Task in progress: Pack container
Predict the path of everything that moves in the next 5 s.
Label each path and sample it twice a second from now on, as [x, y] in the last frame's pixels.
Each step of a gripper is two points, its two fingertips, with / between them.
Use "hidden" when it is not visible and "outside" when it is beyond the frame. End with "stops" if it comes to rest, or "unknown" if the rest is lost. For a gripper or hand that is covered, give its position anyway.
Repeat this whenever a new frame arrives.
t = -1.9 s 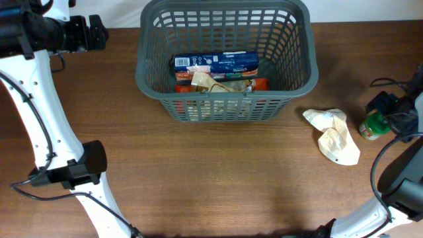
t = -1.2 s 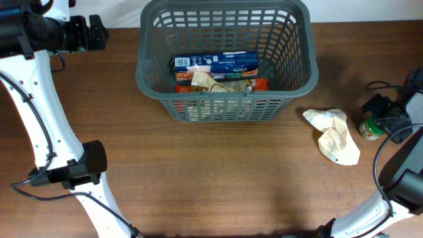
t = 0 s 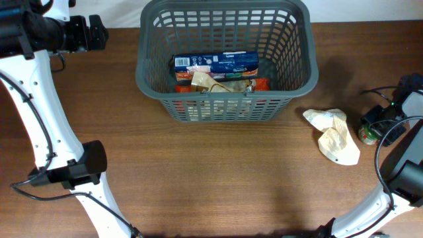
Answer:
green-lidded jar: [371, 132] hidden hidden hidden [267, 60] [268, 63] stops
crumpled beige pouch: [334, 136] [334, 136] [334, 136] [334, 136] [334, 136] [334, 136] [334, 136] [334, 136] [338, 132] [343, 126] [348, 121]
robot's right gripper: [362, 128]/[376, 142] [381, 104]/[396, 119] [373, 14]/[402, 22] [256, 50]/[277, 51] [253, 65]/[274, 65] [280, 27]/[321, 28] outside [344, 117]/[375, 131] [330, 130]/[355, 140] [332, 134]/[343, 140] [350, 120]/[350, 121]

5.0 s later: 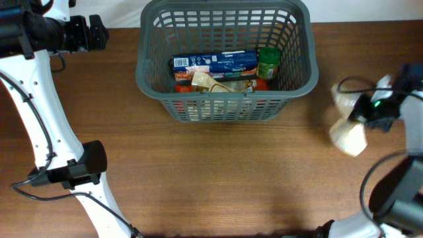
crumpled beige pouch: [348, 121] [337, 45] [250, 38] [221, 53] [207, 70] [196, 83] stops
robot's right gripper: [350, 120]/[350, 121] [346, 43]/[346, 43] [242, 36]/[242, 35] [215, 65]/[215, 65] [195, 77]/[216, 73] [284, 9]/[315, 9] [401, 54]/outside [381, 175]/outside [333, 162]/[380, 154] [349, 140]/[399, 144] [311, 151]/[347, 154]

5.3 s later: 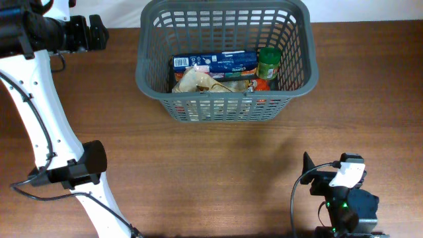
robot's left gripper: [70, 40]/[108, 35] [70, 40]/[108, 35] [70, 40]/[108, 35] [88, 38]/[126, 36] [59, 18]/[114, 23] [94, 113]/[137, 115] [108, 139]/[147, 141] [113, 147]/[149, 149] stops

